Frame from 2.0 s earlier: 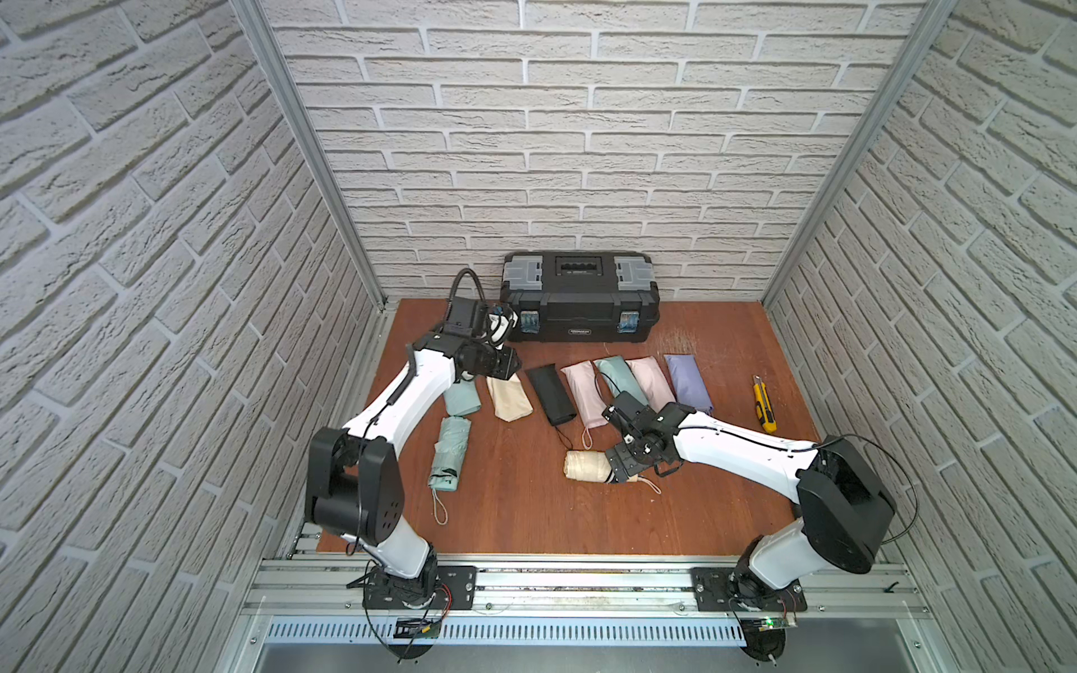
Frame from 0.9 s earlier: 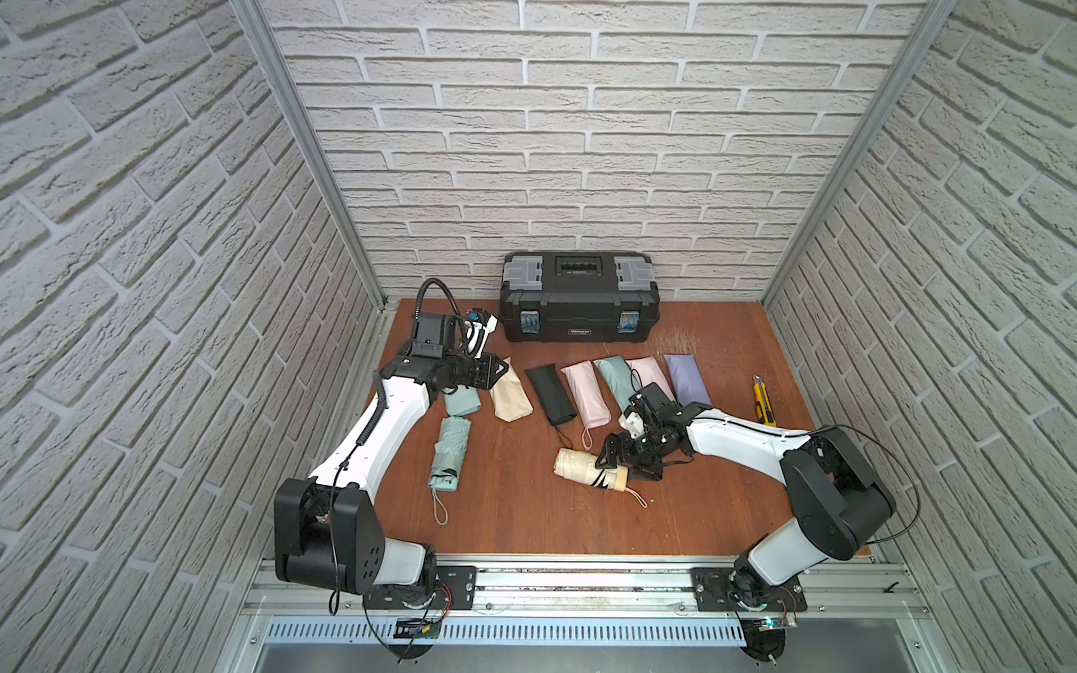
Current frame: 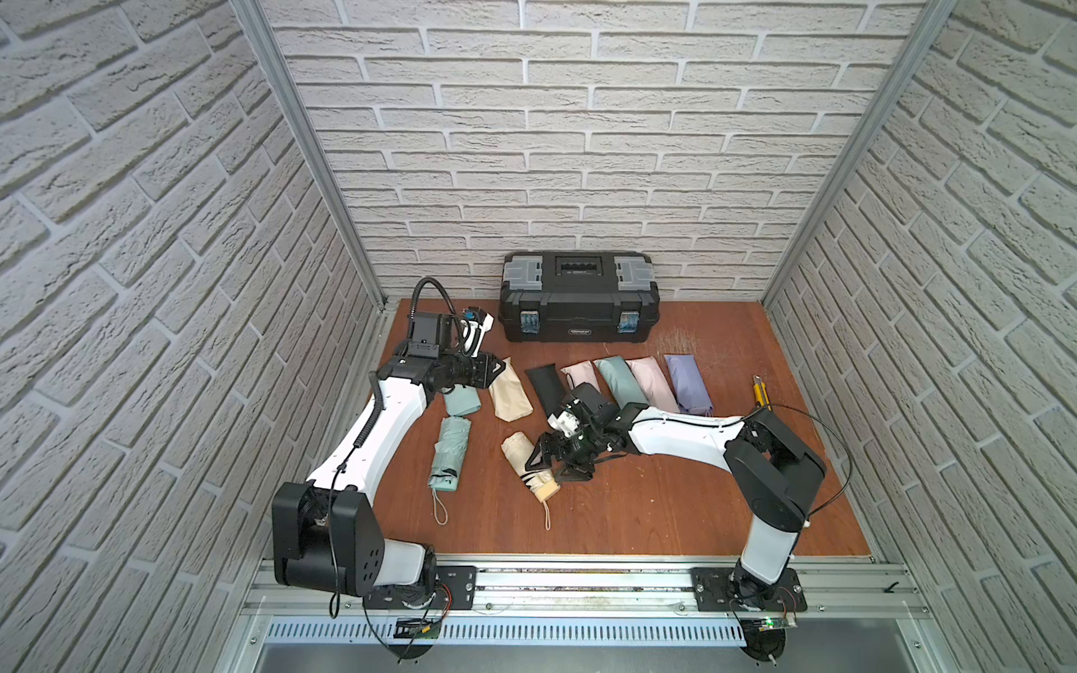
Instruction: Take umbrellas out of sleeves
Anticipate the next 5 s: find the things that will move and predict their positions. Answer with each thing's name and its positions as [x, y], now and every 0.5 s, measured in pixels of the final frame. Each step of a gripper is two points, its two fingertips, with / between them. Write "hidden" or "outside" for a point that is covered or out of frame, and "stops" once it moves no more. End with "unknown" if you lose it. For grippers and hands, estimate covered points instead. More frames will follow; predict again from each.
beige folded umbrella: [530, 466] [530, 466] [530, 466] [529, 466] [525, 463] [517, 456] stops
robot's right gripper: [526, 469]/[553, 479] [522, 458]/[555, 445] [515, 476]/[546, 457] [521, 481]/[547, 464] [510, 475]/[533, 466] [505, 462]/[529, 461] [501, 458]/[526, 458] [497, 458]/[523, 458] [490, 459]/[521, 458] [513, 447]/[547, 442] [534, 442]/[551, 439]

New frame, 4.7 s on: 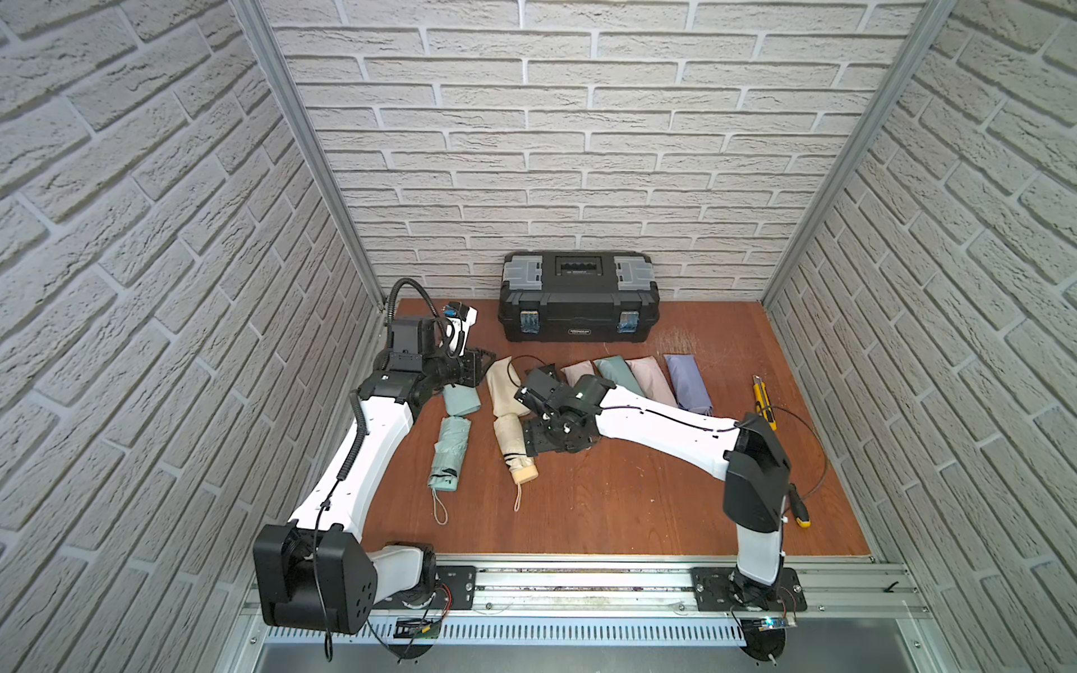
black umbrella sleeve: [550, 394] [550, 394] [550, 394] [550, 394] [550, 394] [550, 394] [552, 400] [560, 421] [576, 448] [582, 454] [582, 454]
black folded umbrella: [552, 395] [552, 395] [552, 395] [552, 395] [552, 395] [552, 395] [553, 401] [561, 423] [579, 449] [586, 456] [586, 456]
robot's left gripper: [484, 356]/[495, 358] [482, 357]/[490, 358] [482, 357]/[490, 358] [481, 358]/[489, 359] [478, 358]/[486, 359] [477, 359]/[485, 359] [477, 359]/[485, 359] [478, 359]/[487, 359] [507, 371]/[517, 374] [527, 385]/[536, 387] [555, 409]/[563, 410]
robot's right gripper: [529, 446]/[564, 441] [537, 451]/[547, 449] [526, 457]/[547, 451] [545, 441]/[562, 436] [557, 427]/[574, 421] [555, 438]/[569, 433] [562, 444]/[562, 444] [594, 478]/[594, 478] [624, 498]/[624, 498] stops

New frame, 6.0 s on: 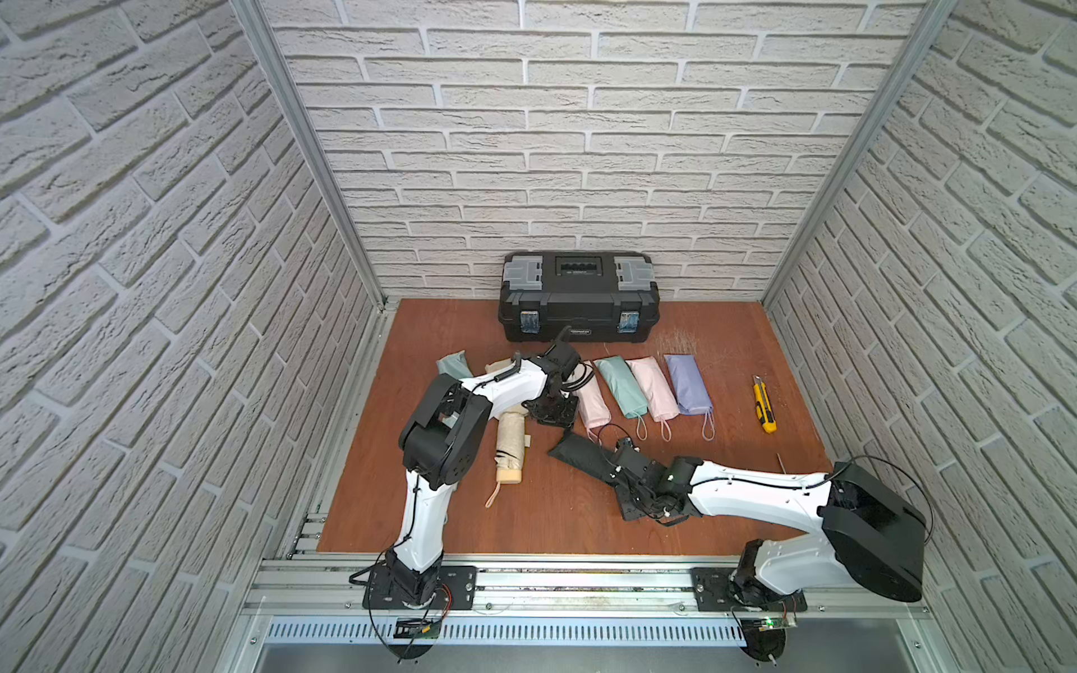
black umbrella sleeve: [582, 454] [582, 454] [582, 454] [581, 453] [576, 448] [576, 446] [576, 443] [569, 437] stops
robot's left gripper: [559, 426]/[573, 428] [567, 430]/[574, 431] [570, 431]/[570, 431] [565, 427]/[565, 427] [558, 421]/[558, 421] [558, 416]/[558, 416] [559, 406]/[559, 406] [549, 392]/[561, 394] [542, 407]/[556, 408] stops
robot's right gripper: [628, 500]/[628, 500] [628, 500]/[628, 500] [628, 500]/[628, 500] [628, 499]/[628, 499] [626, 494]/[626, 494] [641, 500]/[641, 500] [631, 501]/[632, 501] [604, 491]/[628, 481] [600, 479]/[629, 464] [590, 477]/[617, 460] [588, 476]/[614, 460]

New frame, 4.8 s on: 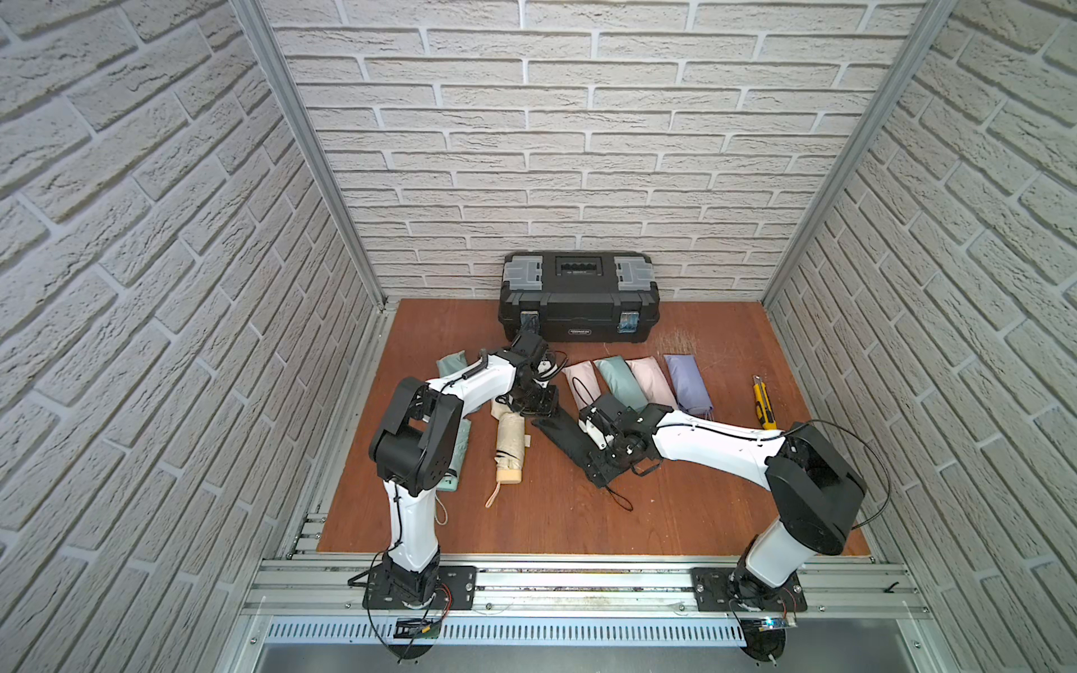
black umbrella sleeve: [565, 434] [565, 434] [565, 434] [565, 434] [565, 433] [565, 432] [565, 429] [564, 424] [561, 416] [557, 408] [553, 399]
black folded umbrella: [582, 453] [583, 454] [584, 456] [585, 458] [587, 458] [589, 458] [591, 459] [591, 461] [589, 462] [591, 467] [593, 472]
robot's left gripper: [546, 416]/[558, 417] [542, 404]/[556, 405] [547, 411]/[560, 411] [557, 418]/[557, 418] [560, 417]/[560, 417] [561, 416]/[561, 416] [562, 408]/[562, 408] [561, 405]/[561, 405] [559, 396]/[559, 396] [555, 399]/[555, 399] [549, 386]/[549, 386]
robot's right gripper: [588, 476]/[614, 459] [588, 476]/[614, 460] [589, 479]/[615, 462] [594, 483]/[619, 467] [593, 480]/[616, 464] [588, 471]/[607, 458] [593, 471]/[605, 463] [588, 476]/[600, 469] [583, 472]/[597, 466] [584, 479]/[597, 474] [589, 487]/[603, 482]

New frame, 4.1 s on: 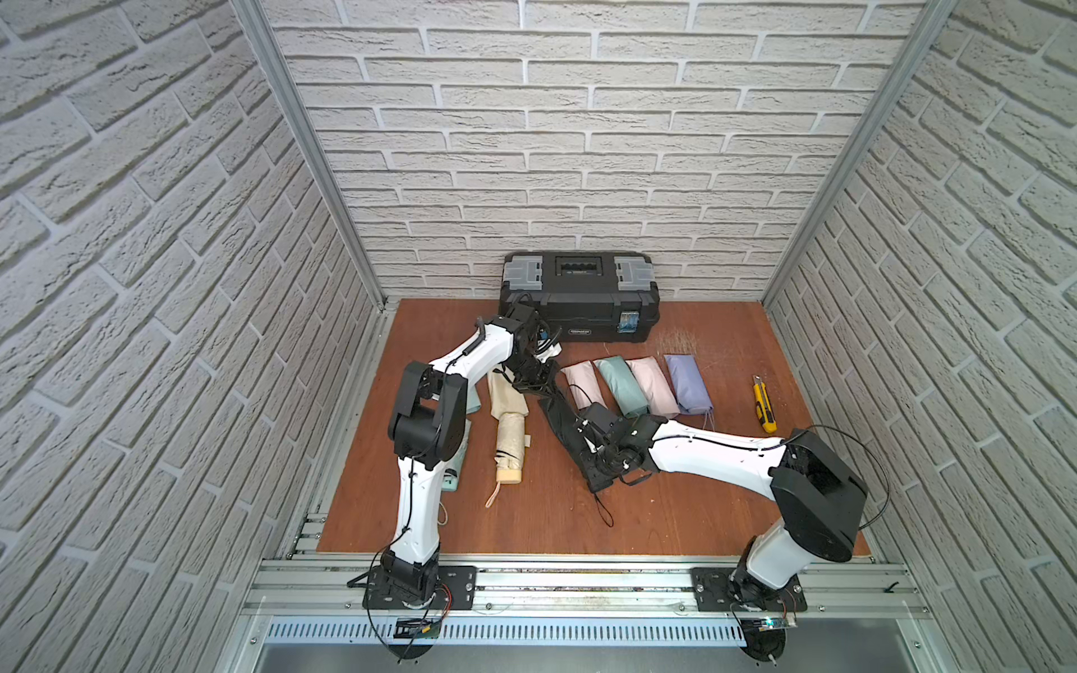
black umbrella sleeve: [560, 414] [556, 405] [552, 397] [548, 390] stops
black folded umbrella: [589, 463] [591, 468] [594, 474] [596, 478] [591, 475] [577, 466] [564, 455] [556, 450] stops
robot's left gripper: [557, 396]/[557, 396] [555, 397]/[555, 397] [545, 379]/[545, 379] [542, 364]/[542, 364] [539, 362]/[550, 368] [523, 347]/[539, 351] stops
robot's right gripper: [584, 475]/[597, 470] [585, 479]/[598, 474] [594, 495]/[608, 489] [594, 496]/[608, 490] [592, 495]/[606, 489] [572, 477]/[587, 473] [558, 466]/[573, 464] [551, 462]/[566, 462] [543, 461]/[559, 461] [543, 458]/[567, 458] [579, 431]/[601, 431]

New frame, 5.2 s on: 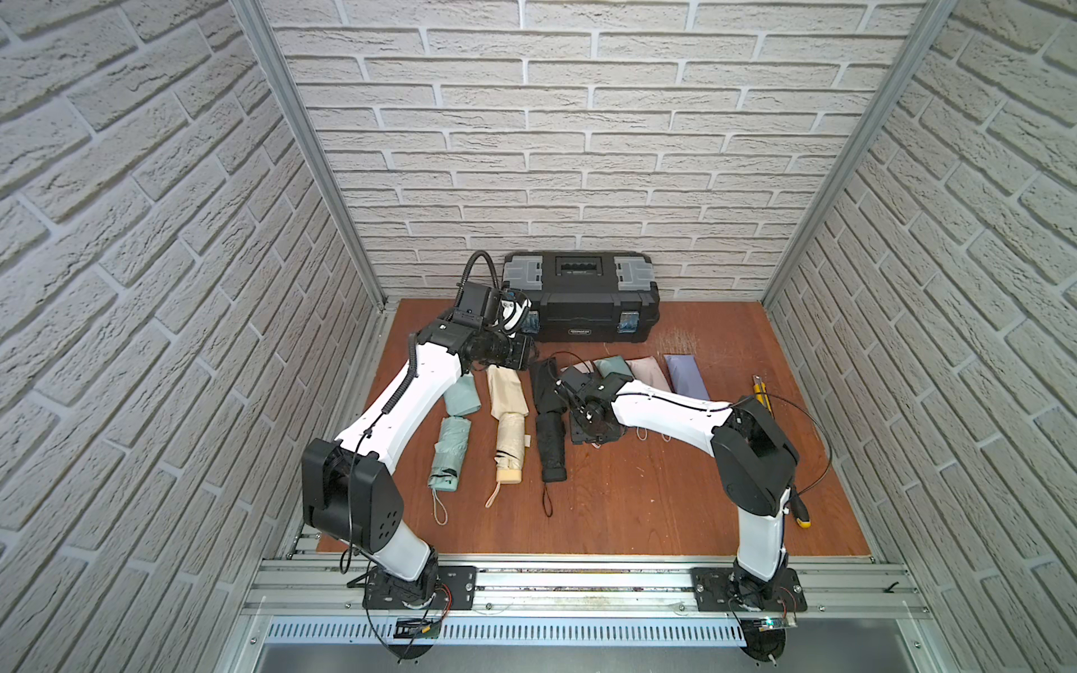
pink umbrella in sleeve: [586, 394] [586, 394] [588, 399] [598, 420] [614, 442] stops
robot's left gripper: [522, 352]/[537, 355] [522, 353]/[538, 356] [522, 354]/[538, 357] [531, 361]/[546, 364] [557, 377]/[572, 381] [600, 409]/[615, 413] [603, 411]/[619, 415] [603, 416]/[618, 420] [611, 422]/[612, 422] [610, 421]/[610, 421] [606, 411]/[606, 411]
robot's right gripper: [580, 434]/[601, 432] [581, 436]/[597, 434] [594, 440]/[594, 440] [624, 465]/[624, 464] [653, 488]/[654, 488] stops

